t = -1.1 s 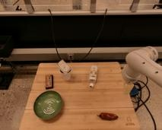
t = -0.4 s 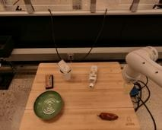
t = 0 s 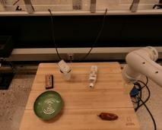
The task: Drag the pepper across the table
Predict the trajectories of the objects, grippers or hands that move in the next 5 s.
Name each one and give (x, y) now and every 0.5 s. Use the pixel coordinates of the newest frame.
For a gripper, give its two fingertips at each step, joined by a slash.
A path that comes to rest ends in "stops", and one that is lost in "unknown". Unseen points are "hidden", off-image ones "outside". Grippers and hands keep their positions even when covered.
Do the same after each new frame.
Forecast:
robot's right gripper: (125, 94)/(120, 76) (125, 94)/(120, 76) (123, 100)/(117, 81) (121, 106)/(114, 87) (120, 110)/(112, 91) (118, 113)/(109, 95) (118, 116)/(108, 97) (117, 118)/(107, 100) (116, 119)/(105, 102) (115, 120)/(104, 103) (115, 121)/(104, 104)

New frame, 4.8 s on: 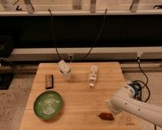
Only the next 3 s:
dark red pepper: (108, 117) (108, 117) (108, 117) (107, 115) (106, 114) (106, 111) (107, 108)
robot's right gripper: (115, 120)/(104, 103) (115, 121)/(104, 104) (115, 122)/(103, 105) (111, 118)/(105, 109) (109, 113)/(108, 112) (109, 111)/(108, 109) (111, 107)/(109, 106)

